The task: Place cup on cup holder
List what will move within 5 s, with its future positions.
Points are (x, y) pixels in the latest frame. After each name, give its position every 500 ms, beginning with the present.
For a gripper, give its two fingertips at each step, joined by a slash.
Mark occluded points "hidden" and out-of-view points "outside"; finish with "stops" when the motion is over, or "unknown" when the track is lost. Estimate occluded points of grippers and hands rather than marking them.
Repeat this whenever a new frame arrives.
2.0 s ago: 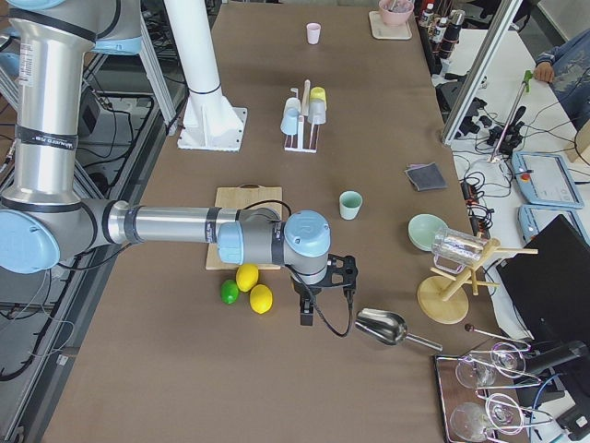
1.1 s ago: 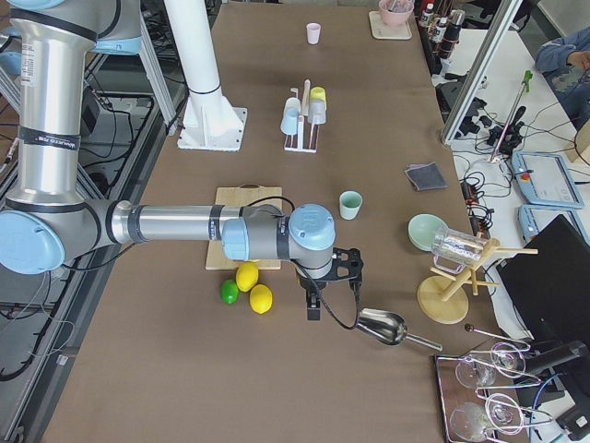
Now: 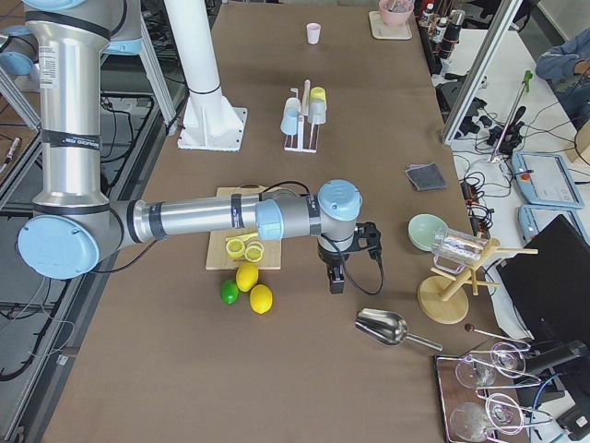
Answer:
robot's left gripper: outside outside outside outside (334, 7)/(333, 16) (332, 20)/(329, 28) (327, 27)/(322, 35) (323, 32)/(318, 40) (320, 34)/(315, 42) (316, 35)/(310, 42) (314, 36)/(307, 44)
robot's right gripper: (329, 259)/(334, 288) (338, 237)/(346, 264) (347, 212)/(359, 235) (358, 189)/(372, 209) (372, 181)/(387, 198) (373, 179)/(390, 192) (358, 185)/(378, 195) (348, 192)/(369, 201) (339, 198)/(360, 207) (337, 204)/(359, 213) (336, 207)/(357, 217)

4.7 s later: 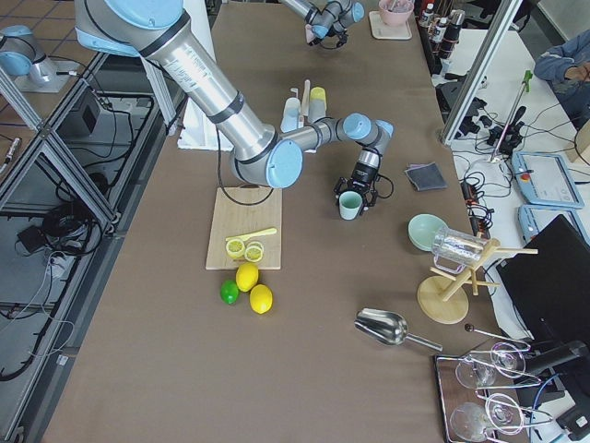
mint green cup: (350, 205) (349, 206) (347, 206) (349, 207) (353, 207) (357, 207) (352, 215) (349, 215) (347, 203) (345, 188) (344, 177)
pink cup: (313, 33) (312, 33) (311, 32) (310, 32) (310, 32) (310, 31) (310, 30) (313, 24) (322, 17) (334, 16) (345, 24)
robot's left gripper: (315, 36)/(308, 43) (313, 36)/(306, 43) (312, 35)/(305, 41) (312, 35)/(304, 42) (311, 34)/(304, 41) (311, 33)/(303, 40) (309, 33)/(303, 38) (311, 27)/(305, 32) (322, 18)/(315, 22) (328, 14)/(321, 20) (339, 15)/(331, 20)
robot's right gripper: (337, 206)/(358, 215) (335, 208)/(357, 217) (334, 210)/(355, 219) (334, 212)/(355, 221) (337, 214)/(353, 221) (345, 213)/(362, 221) (344, 218)/(361, 228) (334, 221)/(352, 231) (339, 207)/(357, 216) (336, 191)/(355, 200) (337, 182)/(355, 189)

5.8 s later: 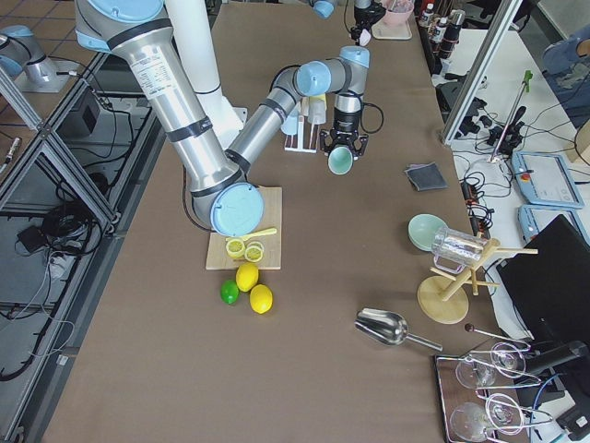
mint green cup: (341, 159) (342, 154) (341, 137) (343, 119) (343, 110) (339, 107) hidden hidden hidden (319, 110) (318, 112)
pink cup: (363, 36) (361, 39) (358, 39) (346, 42) (327, 51) (306, 63) (300, 69) (297, 74) (294, 79) (294, 82) (293, 92)
robot's left gripper: (365, 38)/(357, 45) (368, 44)/(360, 50) (367, 42)/(359, 46) (355, 46)/(344, 48) (333, 59)/(321, 59) (315, 67)/(302, 67) (309, 69)/(296, 71) (304, 79)/(291, 82) stops
robot's right gripper: (330, 163)/(349, 165) (330, 157)/(350, 159) (331, 137)/(350, 137) (333, 109)/(352, 111) (341, 101)/(359, 106) (341, 95)/(357, 102) (343, 92)/(360, 99) (341, 81)/(356, 89) (334, 83)/(348, 92) (331, 89)/(345, 97) (326, 90)/(340, 98)

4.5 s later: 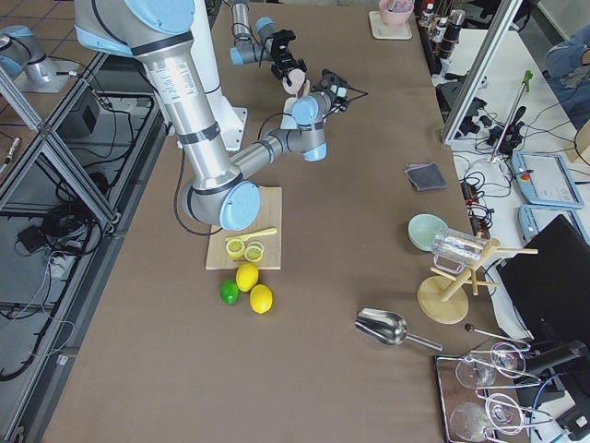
mint green cup: (319, 110) (318, 112) (317, 115) (316, 118) (315, 121) stops
pink cup: (294, 81) (293, 91) stops
robot's left gripper: (304, 82)/(291, 85) (305, 82)/(291, 87) (310, 74)/(292, 82) (318, 62)/(299, 71) (336, 56)/(319, 65) (350, 53)/(337, 64) (351, 53)/(339, 64) (355, 39)/(344, 50) (347, 15)/(340, 24) (320, 7)/(319, 14) (317, 2)/(319, 10)
robot's right gripper: (331, 89)/(345, 97) (326, 90)/(340, 98) (322, 94)/(335, 102) (317, 97)/(331, 105) (316, 98)/(330, 105) (313, 97)/(332, 107) (316, 96)/(335, 107) (327, 93)/(347, 104) (351, 110)/(367, 125) (355, 142)/(365, 160) (347, 175)/(349, 197)

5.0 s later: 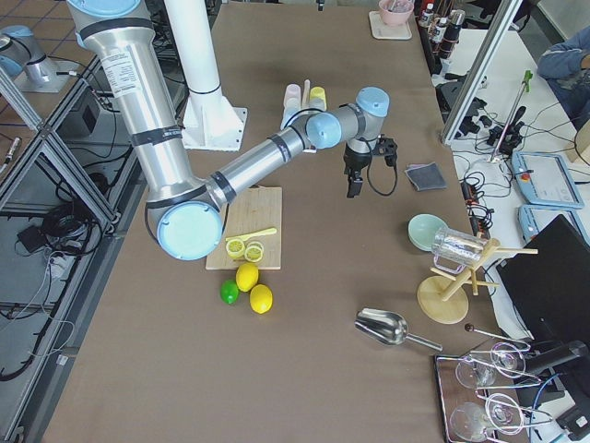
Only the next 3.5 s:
robot's left gripper: (317, 2)/(319, 10) outside/(315, 7) outside/(314, 1) outside outside outside outside outside
robot's right gripper: (346, 176)/(349, 198) (327, 221)/(322, 245) (303, 277)/(295, 307) (300, 296)/(292, 329) (305, 294)/(298, 327) stops

